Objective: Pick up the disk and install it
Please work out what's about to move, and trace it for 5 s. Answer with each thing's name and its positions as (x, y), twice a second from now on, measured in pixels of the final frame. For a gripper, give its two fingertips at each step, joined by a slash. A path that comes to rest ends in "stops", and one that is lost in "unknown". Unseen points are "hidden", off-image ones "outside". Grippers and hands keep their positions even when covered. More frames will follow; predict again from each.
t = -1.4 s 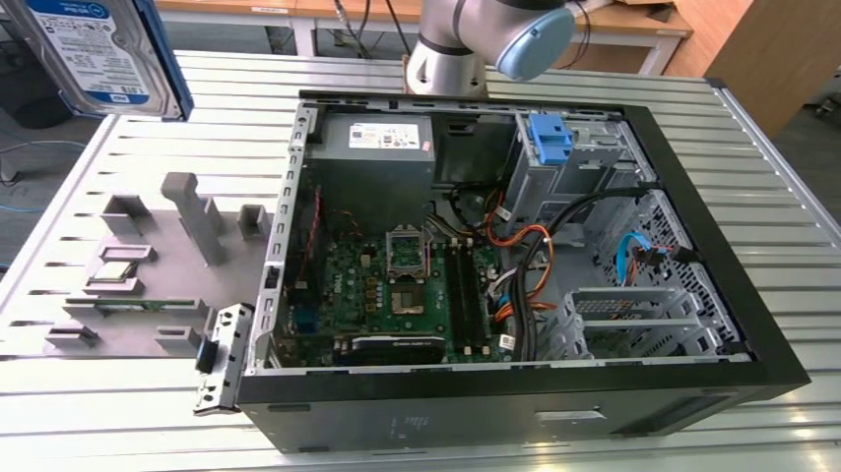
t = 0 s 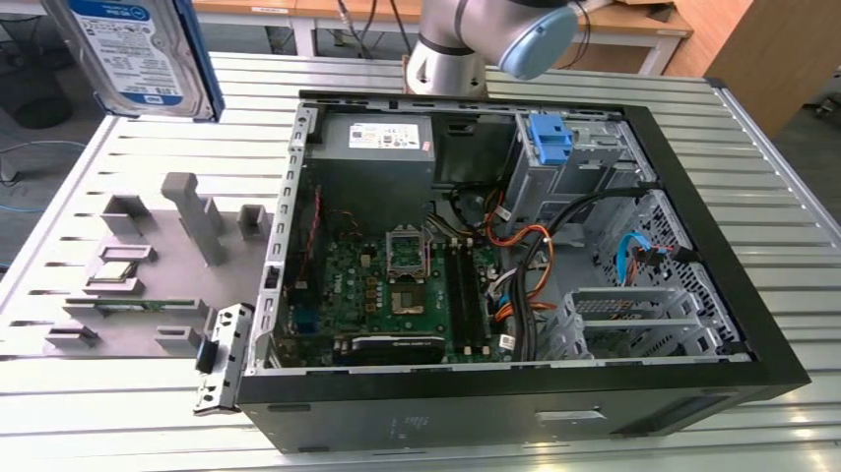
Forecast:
hard disk in blue caddy: (129, 42) (149, 42) (169, 43) (188, 44) (207, 45) (233, 46) (256, 47) (278, 49) (299, 49) (320, 50) (341, 51)
gripper: outside outside outside outside/(175, 0) outside/(199, 2) outside/(226, 3) outside/(252, 5) outside/(275, 6) outside/(299, 8) outside/(324, 9) outside/(347, 11)

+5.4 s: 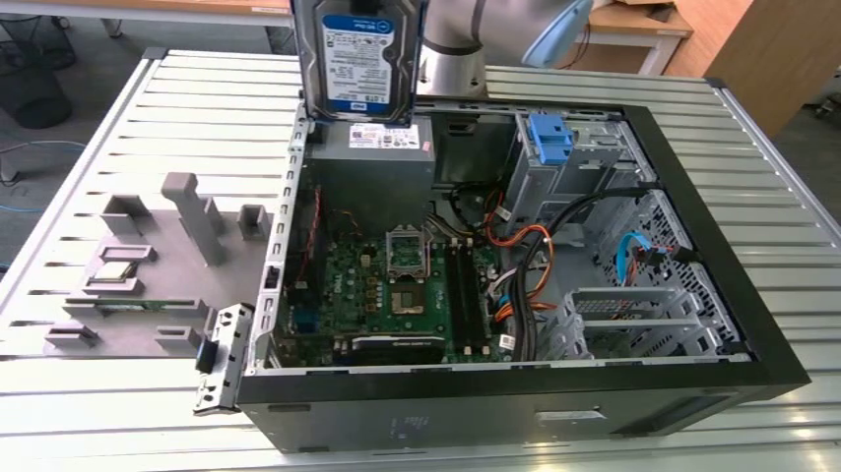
hard disk in blue caddy: (357, 51) (381, 52) (405, 54) (426, 55) (446, 55) (461, 56) (463, 57) (463, 59) (464, 63) (466, 72) (468, 83)
gripper: outside/(365, 12) outside/(388, 13) outside/(413, 15) (436, 0)/(437, 16) (458, 2)/(460, 18) (470, 2)/(472, 19) (470, 2)/(472, 19) (471, 5)/(473, 21) (472, 10)/(474, 27) (474, 19)/(476, 36) (476, 29)/(479, 48)

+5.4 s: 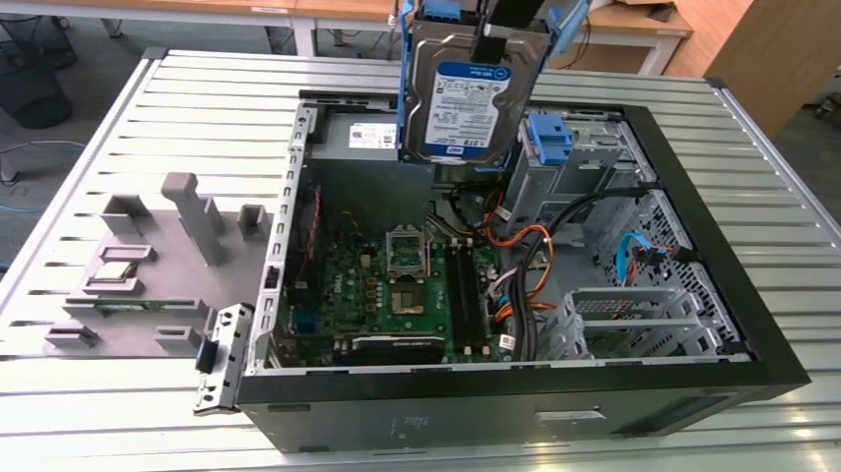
hard disk in blue caddy: (470, 92) (473, 104) (476, 117) (479, 128) (480, 137) (482, 144) (484, 150) (485, 155) (485, 155) (490, 155) (502, 156)
gripper: (478, 39)/(481, 58) (481, 51)/(484, 71) (484, 64)/(486, 85) (486, 76)/(489, 99) (488, 85)/(491, 109) (490, 92)/(493, 117) (491, 98)/(494, 123) (492, 103)/(495, 129) (492, 103)/(496, 129) (494, 104)/(498, 129) (505, 104)/(509, 130)

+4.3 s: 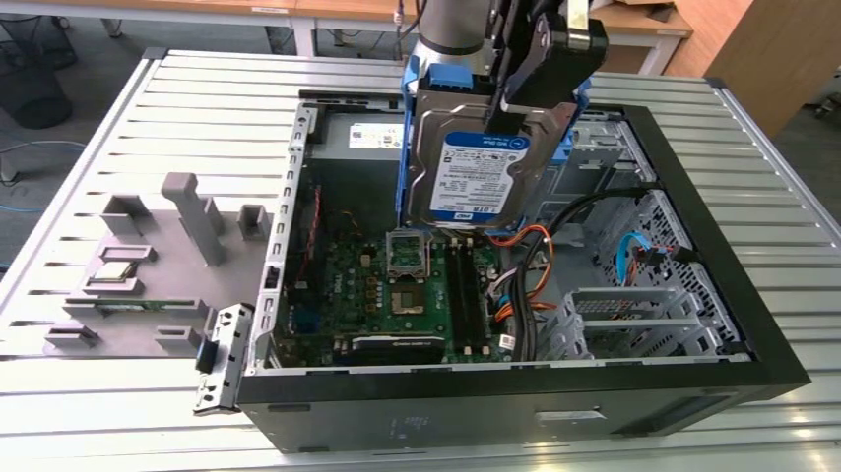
hard disk in blue caddy: (485, 155) (497, 155) (510, 156) (522, 157) (533, 159) (535, 166) (538, 172) (541, 179) (544, 186) (547, 195) (551, 203)
gripper: (492, 103)/(496, 129) (500, 104)/(504, 130) (514, 105)/(519, 130) (531, 106)/(536, 131) (544, 106)/(549, 132) (546, 107)/(552, 133) (549, 113)/(555, 139) (552, 122)/(558, 149) (556, 133)/(563, 161) (561, 144)/(568, 173) (565, 154)/(573, 184)

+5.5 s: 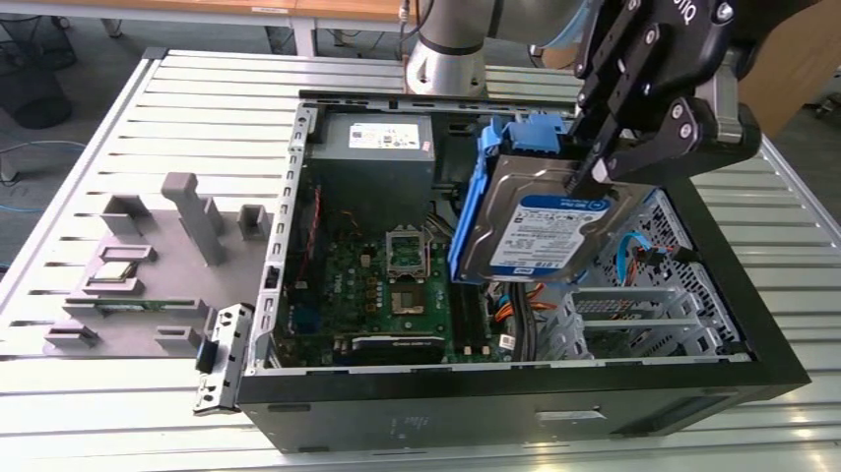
hard disk in blue caddy: (555, 210) (556, 212) (564, 214) (581, 214) (599, 214) (617, 215) (628, 216) (637, 217) (642, 219) (649, 220) (658, 222)
gripper: (569, 160)/(576, 191) (570, 162)/(578, 193) (572, 164)/(579, 195) (591, 165)/(600, 196) (618, 166)/(628, 196) (638, 167)/(649, 197) (652, 167)/(664, 197) (660, 168)/(672, 199) (665, 171)/(678, 202) (672, 172)/(685, 203) (683, 175)/(697, 205)

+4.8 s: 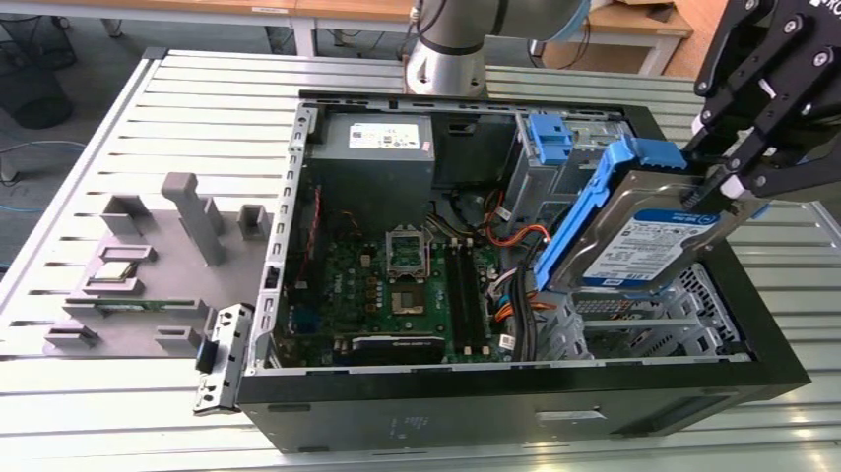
hard disk in blue caddy: (653, 222) (665, 223) (675, 223) (678, 224) (681, 226) (684, 226) (691, 228) (699, 231) (700, 237) stops
gripper: (679, 174)/(692, 204) (690, 175)/(704, 206) (702, 176)/(717, 206) (703, 176)/(717, 206) (705, 178)/(720, 209) (707, 179)/(722, 210) (715, 180)/(731, 210) (728, 183)/(744, 214) (728, 190)/(744, 221) stops

